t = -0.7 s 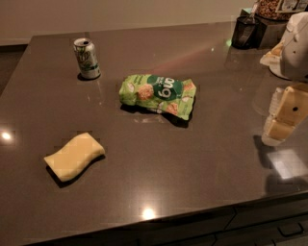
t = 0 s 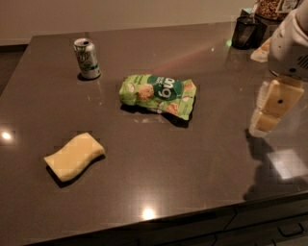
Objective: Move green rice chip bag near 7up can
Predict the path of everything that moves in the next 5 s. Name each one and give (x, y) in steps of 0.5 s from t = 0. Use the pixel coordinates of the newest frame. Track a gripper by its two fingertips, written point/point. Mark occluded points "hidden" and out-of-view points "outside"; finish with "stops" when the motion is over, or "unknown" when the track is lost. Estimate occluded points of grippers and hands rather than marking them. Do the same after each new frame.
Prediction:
green rice chip bag: (158, 95) (158, 95) (158, 95) (158, 95) (158, 95) (158, 95) (153, 93) (143, 88) (132, 82) (125, 79) (125, 81)
robot gripper: (257, 134)/(253, 57) (228, 125)/(229, 58) (200, 116)/(205, 59) (186, 114)/(192, 64) (168, 114)/(175, 69) (158, 106)/(163, 82) (152, 96)/(155, 85) (143, 88)/(146, 80) (132, 81)/(135, 73) (122, 78)/(126, 66) (116, 82)/(124, 57)

